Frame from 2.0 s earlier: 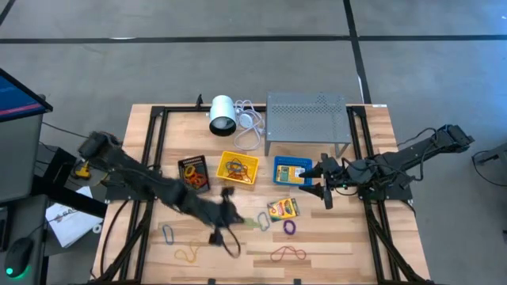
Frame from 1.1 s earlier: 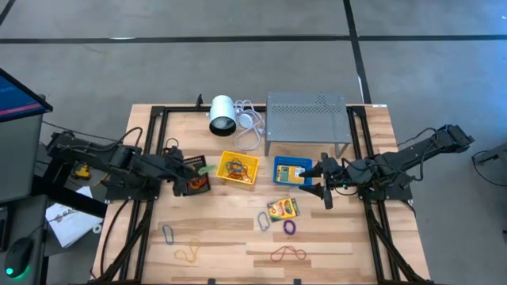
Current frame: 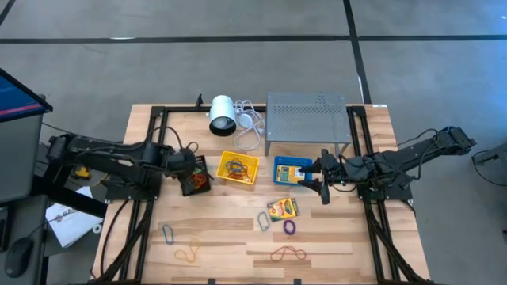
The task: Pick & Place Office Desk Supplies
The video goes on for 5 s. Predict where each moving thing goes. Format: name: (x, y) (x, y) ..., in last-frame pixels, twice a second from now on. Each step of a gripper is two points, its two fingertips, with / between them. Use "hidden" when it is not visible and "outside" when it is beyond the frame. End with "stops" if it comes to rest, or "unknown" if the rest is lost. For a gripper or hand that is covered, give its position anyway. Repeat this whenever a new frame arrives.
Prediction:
blue rubber band: (168, 234) (168, 234) (168, 234) (168, 234) (168, 234) (168, 234) (168, 234) (168, 234) (168, 234) hidden (199, 181)
robot's left gripper: (190, 174)/(191, 174) (188, 176)/(191, 180) (187, 174)/(193, 180) (193, 186)/(192, 194) (176, 211)/(172, 220) (169, 221)/(163, 229) (172, 224)/(165, 232) (174, 223)/(171, 227) (173, 224)/(172, 224) (181, 221)/(181, 221) (196, 186)/(196, 186)

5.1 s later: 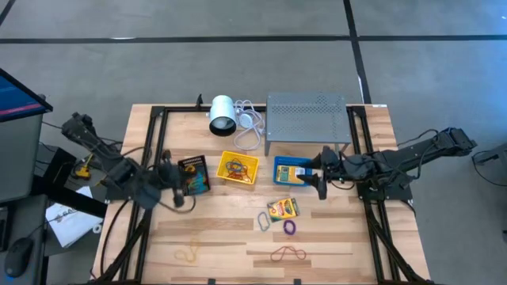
blue rubber band: (199, 181) (213, 167) (228, 160) (237, 162) (236, 165) stops
robot's left gripper: (198, 174)/(198, 174) (217, 159)/(217, 159) (230, 152)/(230, 152) (237, 155)/(237, 155) (236, 157)/(236, 157) (236, 155)/(237, 158) (242, 152)/(244, 161) (229, 192)/(224, 199) (205, 215)/(204, 220) (189, 239)/(192, 243) (188, 247)/(191, 250)

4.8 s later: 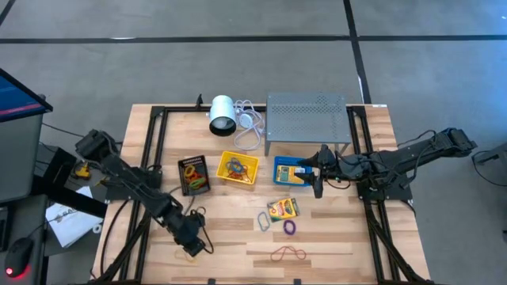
yellow rubber band: (188, 252) (188, 252) (188, 252) (188, 252) (188, 252) (188, 252) (188, 252) (188, 252) (188, 251) (202, 233) (219, 193)
robot's left gripper: (191, 251)/(195, 255) (194, 241)/(196, 244) (189, 238)/(194, 246) (189, 237)/(193, 243) (190, 236)/(193, 241) (203, 232)/(202, 239) (202, 234)/(199, 241) (202, 234)/(201, 239) (203, 238)/(203, 238) (213, 223)/(213, 223) (222, 183)/(222, 183)

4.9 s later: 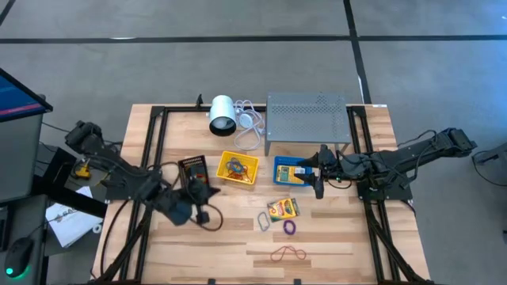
yellow rubber band: (218, 199) (226, 167) (227, 160) (231, 163) (234, 166) (236, 169) (236, 169) (236, 169) (236, 169) hidden hidden
robot's left gripper: (221, 190)/(221, 190) (226, 158)/(226, 158) (228, 148)/(228, 148) (230, 148)/(230, 148) (233, 154)/(233, 154) (233, 155)/(235, 160) (230, 154)/(233, 164) (239, 164)/(241, 173) (248, 184)/(248, 192) (252, 191)/(253, 198) (255, 188)/(256, 196)
robot's right gripper: (294, 174)/(296, 164) (294, 174)/(296, 164) (294, 174)/(296, 164) (294, 174)/(296, 164) (294, 174)/(296, 164) (294, 175)/(296, 165) (294, 181)/(295, 172) (300, 187)/(304, 182) (299, 204)/(303, 201) (299, 214)/(304, 211) (299, 209)/(304, 206)

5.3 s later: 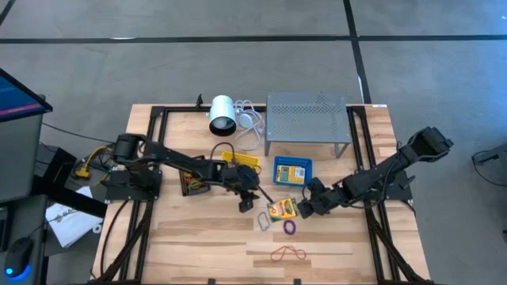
light blue rubber band: (263, 222) (263, 222) (263, 222) (263, 222) (263, 222) (263, 222) (266, 218) stops
robot's left gripper: (258, 191)/(259, 199) (260, 196)/(261, 203) (259, 199)/(259, 207) (261, 204)/(261, 213) (263, 203)/(262, 211) (265, 205)/(264, 213) (265, 206)/(264, 213) (267, 205)/(266, 213) (268, 207)/(267, 214) (269, 201)/(268, 208) (268, 200)/(267, 207)
robot's right gripper: (298, 207)/(304, 204) (296, 211)/(301, 208) (293, 212)/(299, 209) (293, 213)/(298, 209) stops

